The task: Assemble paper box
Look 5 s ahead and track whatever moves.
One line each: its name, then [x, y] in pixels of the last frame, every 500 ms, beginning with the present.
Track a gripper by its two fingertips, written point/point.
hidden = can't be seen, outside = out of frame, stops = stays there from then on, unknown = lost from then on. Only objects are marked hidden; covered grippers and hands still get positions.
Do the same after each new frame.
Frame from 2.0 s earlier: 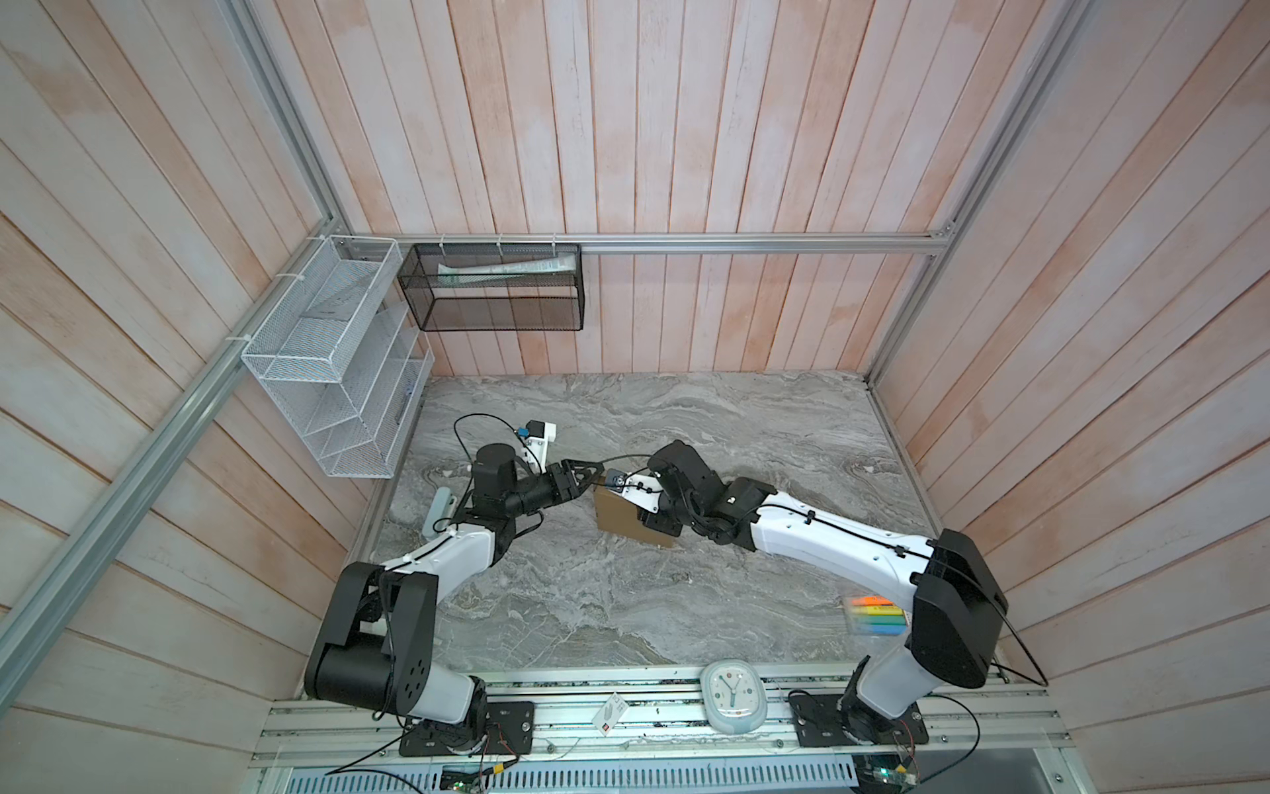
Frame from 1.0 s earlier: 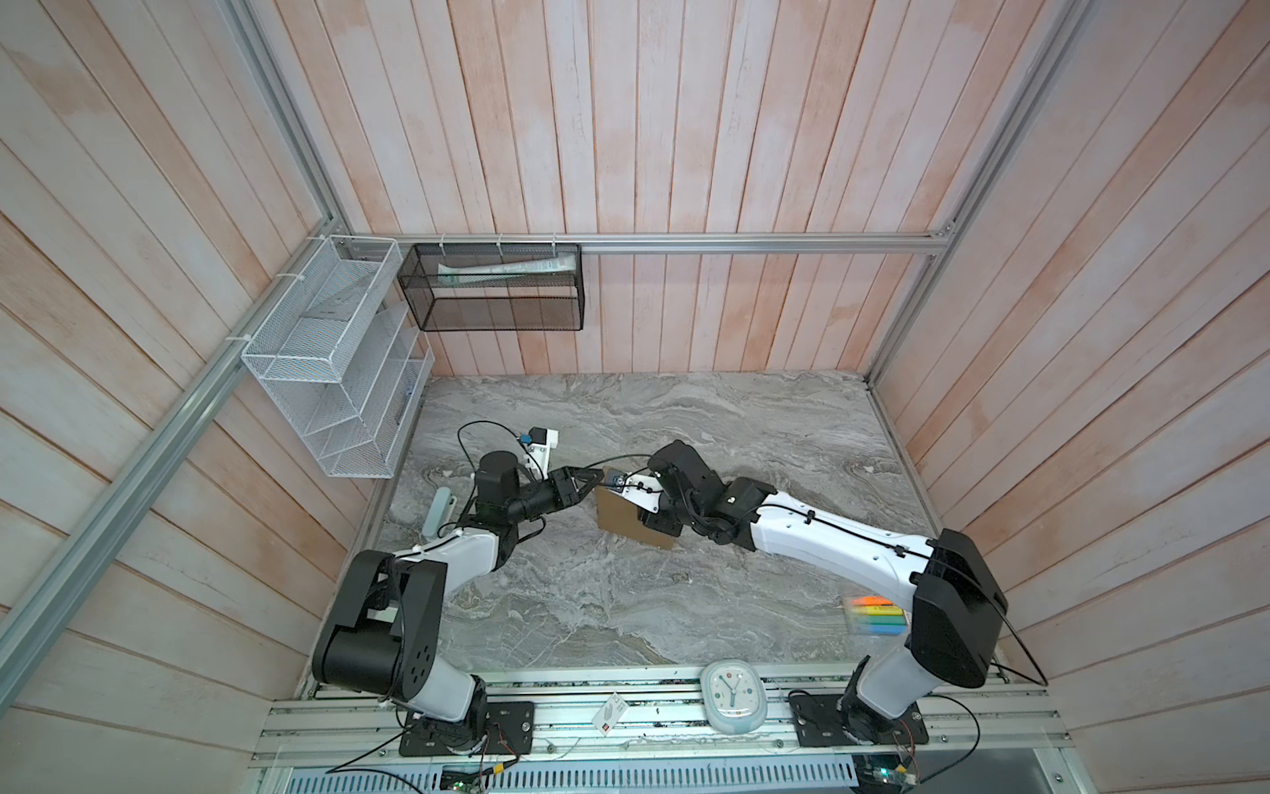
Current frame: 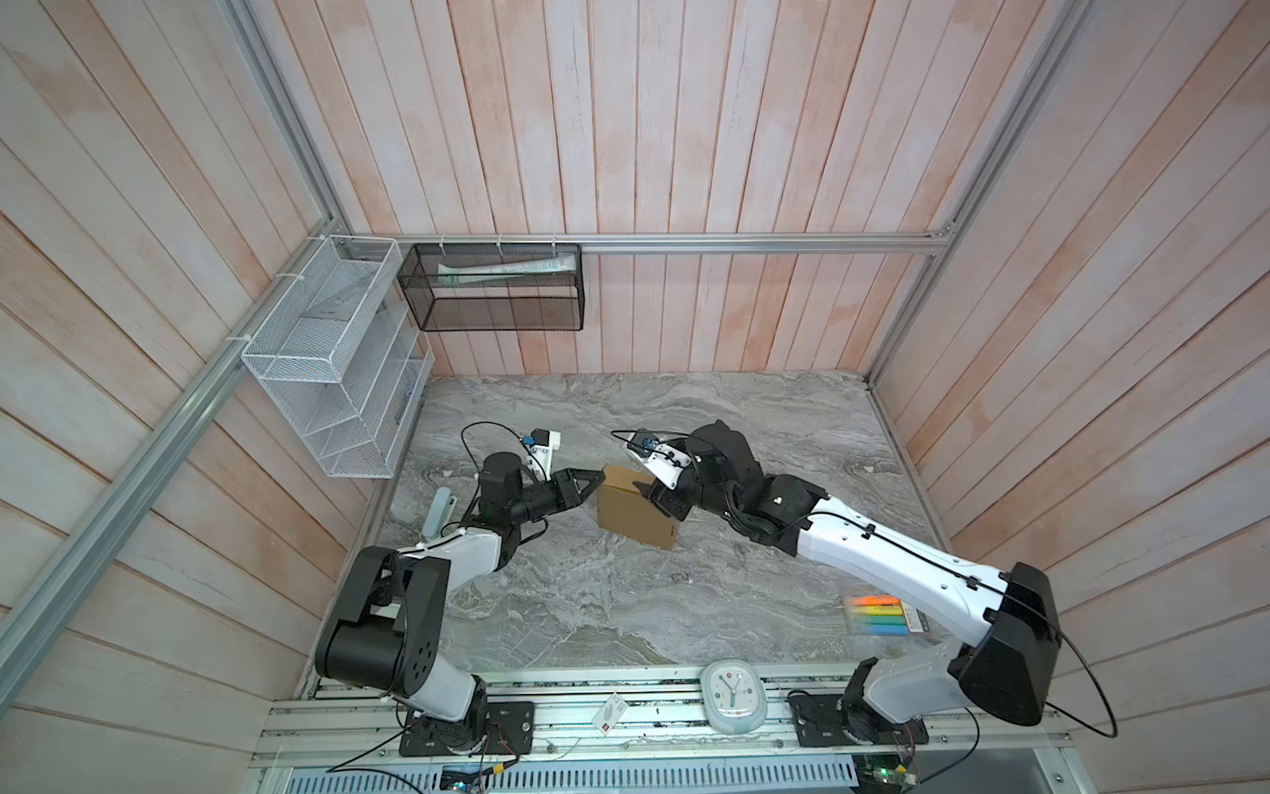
robot's right gripper: [636, 483]/[655, 453] [671, 459]/[693, 446] [685, 465]/[706, 463] [693, 473]/[712, 476] [679, 481]/[694, 486] [673, 488]/[685, 491] stops

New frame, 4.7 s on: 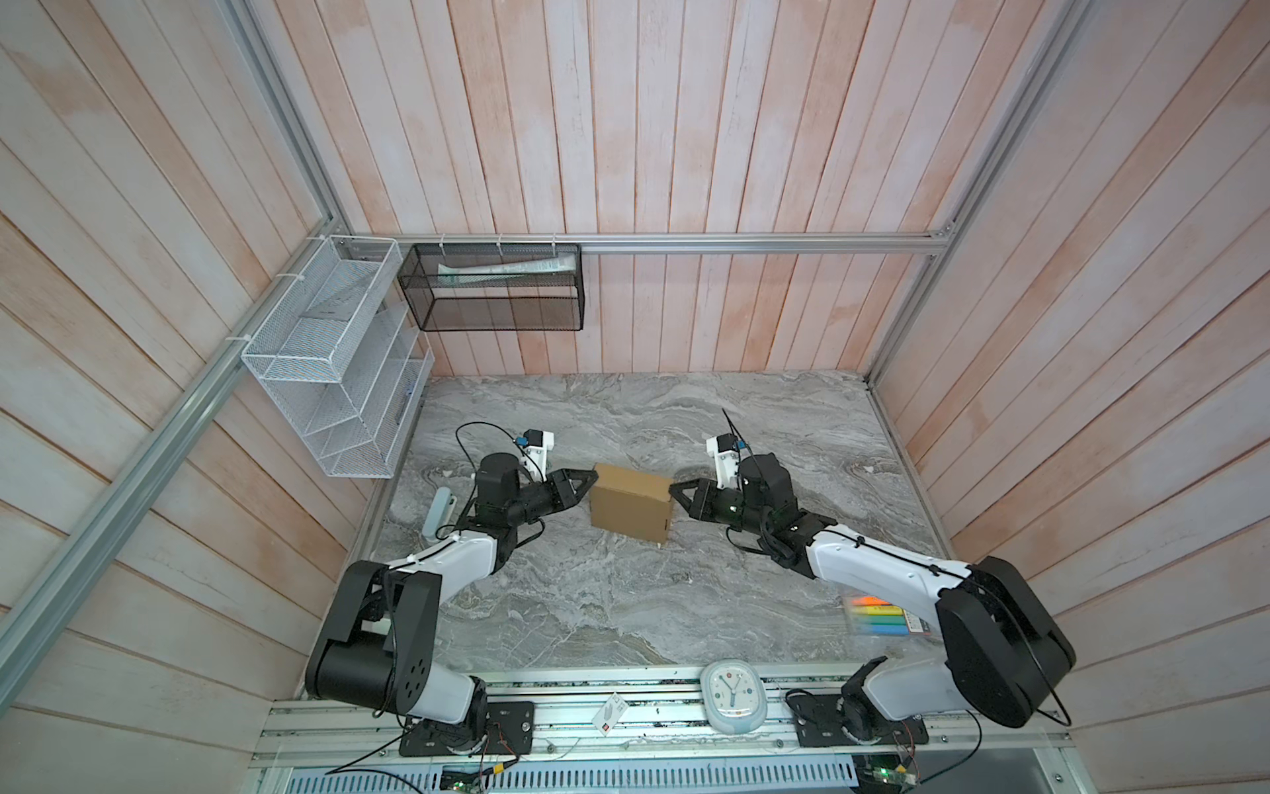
robot's left gripper: [589, 478]/[597, 476] [585, 483]/[594, 479] [569, 483]/[580, 478] [556, 467]/[568, 463] [564, 467]/[576, 464] [576, 475]/[588, 473] [584, 481]/[595, 480] [584, 482]/[594, 481] [584, 486]/[592, 484] stops

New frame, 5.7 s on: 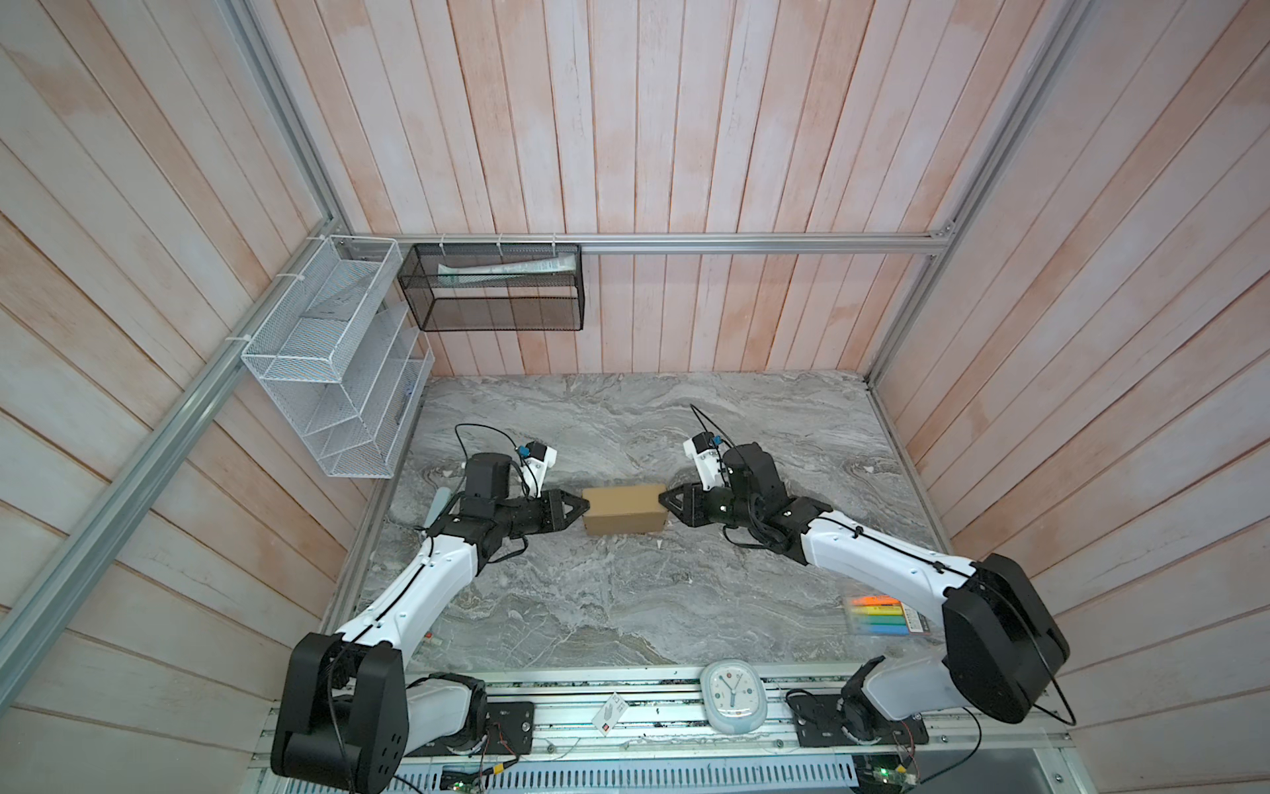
robot's left gripper: [582, 506]/[589, 505] [582, 519]/[589, 517] [578, 520]/[587, 518] [569, 512]/[586, 508] [557, 503]/[581, 500] [531, 491]/[571, 487] [491, 487]/[539, 479] [448, 505]/[498, 491] [449, 503]/[499, 492] [453, 486]/[502, 479] [468, 482]/[515, 481]
robot's right gripper: [660, 498]/[668, 497] [661, 522]/[669, 521] [661, 521]/[670, 520] [661, 520]/[679, 517] [686, 501]/[709, 499] [716, 495]/[748, 495] [747, 494]/[788, 495] [761, 499]/[809, 505] [760, 485]/[810, 491] [779, 475]/[828, 482] [805, 469]/[855, 480]

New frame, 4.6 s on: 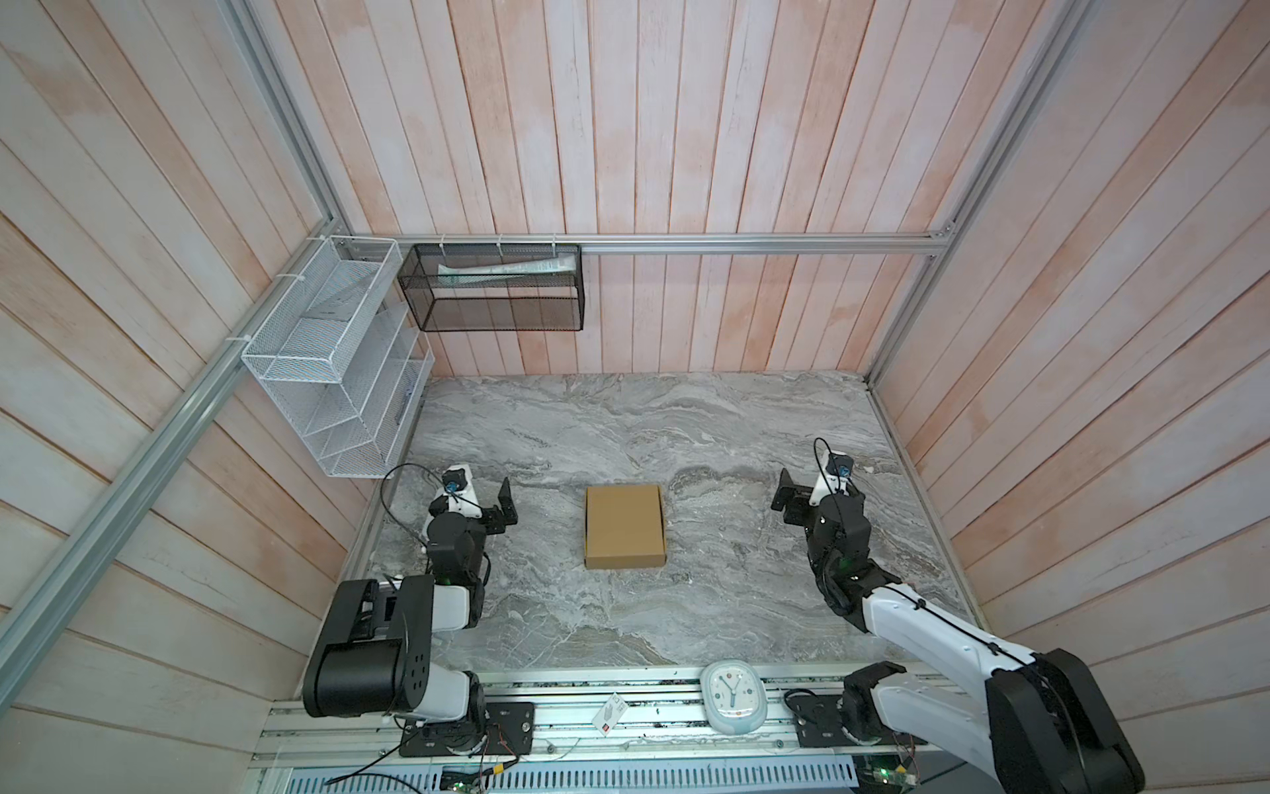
robot's right gripper: [785, 471]/[835, 479] [807, 468]/[858, 478] [828, 474]/[880, 486] [824, 477]/[874, 487] [818, 476]/[866, 484] stops

